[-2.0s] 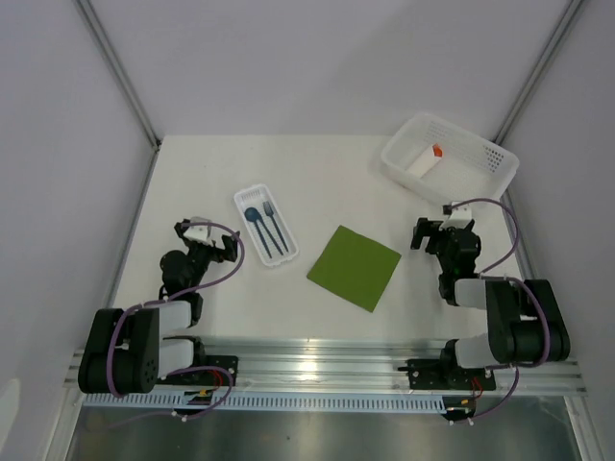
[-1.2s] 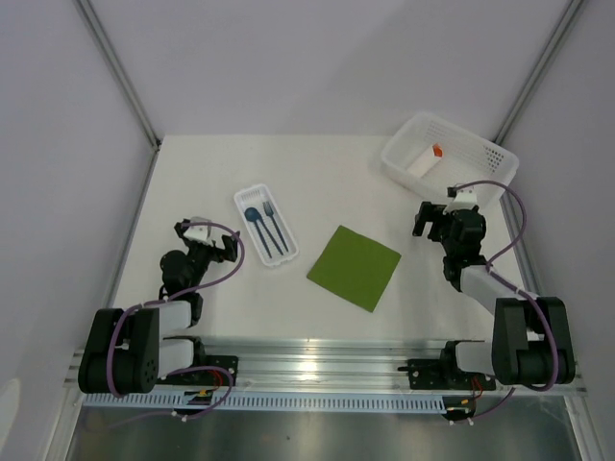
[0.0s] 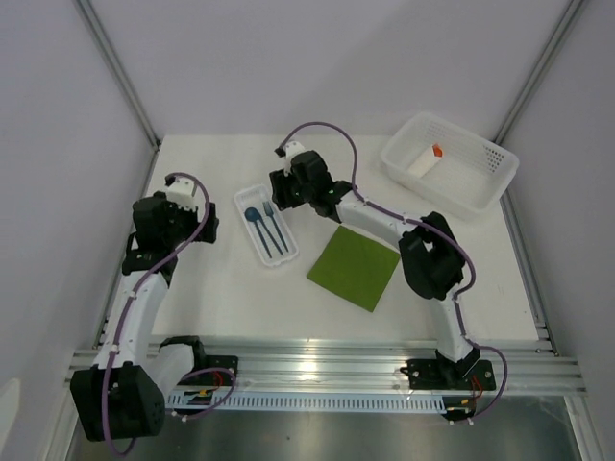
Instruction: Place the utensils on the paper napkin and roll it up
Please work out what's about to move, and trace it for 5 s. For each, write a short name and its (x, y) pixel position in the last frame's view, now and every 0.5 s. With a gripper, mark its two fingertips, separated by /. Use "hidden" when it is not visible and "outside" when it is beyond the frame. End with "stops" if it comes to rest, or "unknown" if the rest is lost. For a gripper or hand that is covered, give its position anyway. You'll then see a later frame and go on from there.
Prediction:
blue plastic fork: (276, 226) (276, 226) (276, 226) (279, 224) (278, 224) (271, 207) (338, 239) (353, 258) stops
robot's left gripper: (184, 213)/(217, 220) (168, 222)/(202, 225) (170, 225)/(203, 228) (170, 226)/(204, 229) (171, 226)/(204, 229) (171, 226)/(204, 229) (173, 226)/(206, 230) (174, 227)/(206, 231) (174, 227)/(206, 231) (174, 227)/(206, 232) (173, 233)/(205, 237)
robot's right gripper: (275, 199)/(290, 192) (269, 211)/(277, 207) (269, 222)/(274, 219) (272, 223)/(278, 219) (273, 223)/(274, 223) (268, 203)/(269, 202) (337, 225)/(338, 225) (351, 247)/(352, 247) (350, 248)/(351, 248) (345, 250)/(355, 249) (304, 202)/(314, 199)

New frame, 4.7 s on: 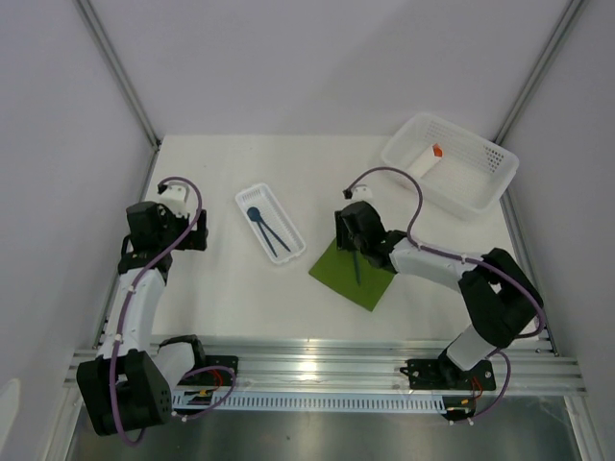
blue plastic knife: (271, 230) (271, 230) (272, 228) (274, 227) (276, 227) (277, 226) (277, 225) (279, 224) (274, 205) (332, 234) (363, 249)
robot's left gripper: (173, 227)/(206, 232) (163, 238)/(197, 240) stops
robot's right gripper: (338, 236)/(353, 234) (266, 210)/(270, 208) (269, 237)/(273, 235) (270, 236)/(274, 233) (272, 224)/(276, 221) (276, 227)/(280, 225) (276, 228)/(281, 226) (279, 227)/(279, 227) (274, 207)/(274, 207) (341, 212)/(341, 212) (363, 247)/(363, 247)

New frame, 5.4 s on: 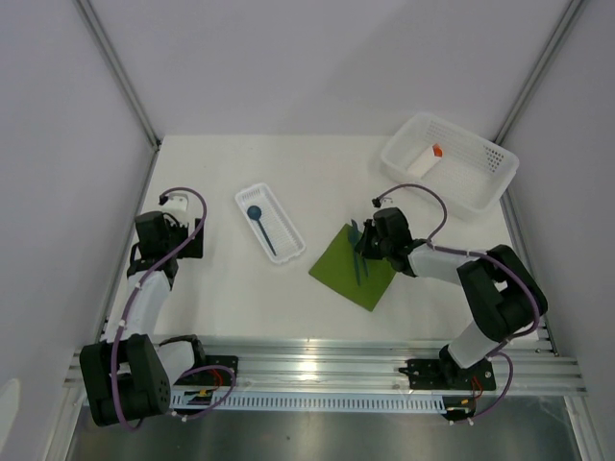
blue plastic knife: (360, 249) (354, 252) (352, 250) (357, 253) (357, 255) (357, 258) (356, 259) (354, 259) stops
robot's right gripper: (358, 247)/(358, 247) (350, 252)/(350, 252) (350, 249)/(350, 249) (355, 253)/(355, 253) (353, 256)/(356, 257) (355, 254)/(358, 254) (352, 251)/(355, 251) (348, 250)/(351, 249) (344, 252)/(345, 252) (342, 251)/(344, 250) (339, 254)/(342, 254)

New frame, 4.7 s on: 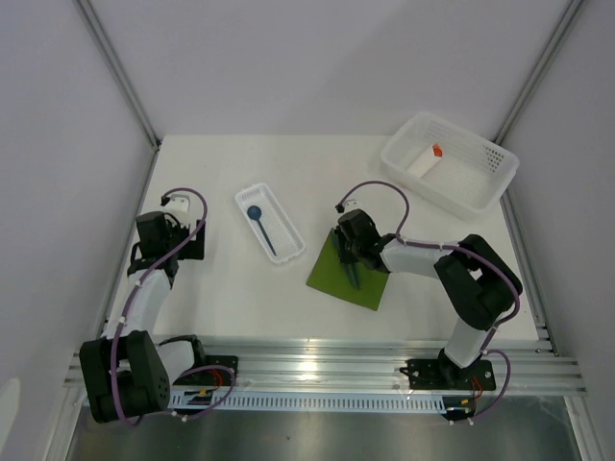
robot's right gripper: (340, 254)/(342, 253) (338, 255)/(344, 253) (345, 242)/(350, 241) (349, 250)/(351, 250) (349, 250)/(350, 250) (346, 248)/(347, 248) (345, 251)/(347, 251) (344, 248)/(351, 246) (280, 203)/(286, 200) (264, 240)/(269, 237) (265, 240)/(268, 238)

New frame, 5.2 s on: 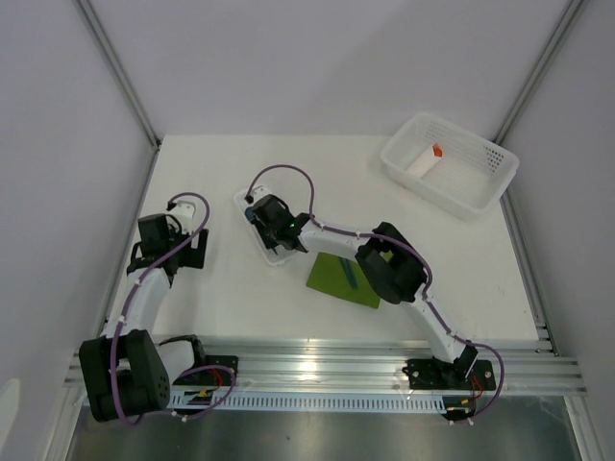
blue plastic spoon: (261, 230) (265, 229) (300, 205) (346, 244) (351, 252) stops
robot's left gripper: (167, 249)/(200, 254) (167, 248)/(200, 254) (167, 249)/(200, 255) (168, 250)/(200, 256) (168, 252)/(200, 258) (168, 252)/(200, 258) (168, 252)/(200, 258) (168, 252)/(200, 258) (170, 252)/(200, 258) (241, 214)/(256, 234) (319, 251)/(323, 272)
robot's right gripper: (268, 239)/(269, 238) (272, 236)/(273, 236) (295, 213)/(296, 213) (359, 261)/(360, 261) (355, 261)/(356, 261) (356, 262)/(357, 262) (355, 262)/(356, 263) (355, 264)/(357, 264) (355, 257)/(366, 258) (389, 272)/(389, 272) (391, 298)/(391, 298)

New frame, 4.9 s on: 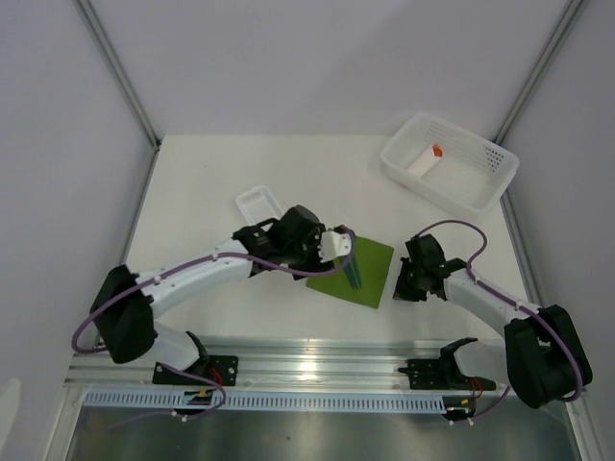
robot's left gripper: (308, 247)/(314, 268) (328, 246)/(330, 265) (330, 244)/(330, 262) (331, 242)/(331, 260) (332, 243)/(333, 260) (347, 241)/(348, 259) (355, 250)/(353, 265) stops
robot's right gripper: (394, 296)/(394, 296) (383, 298)/(383, 298) (376, 299)/(376, 299) (370, 289)/(370, 289) (359, 271)/(359, 271) (357, 269)/(357, 269) (355, 268)/(355, 268) (357, 268)/(357, 268) (372, 262)/(373, 262) (397, 267)/(397, 267) (382, 259)/(383, 259)

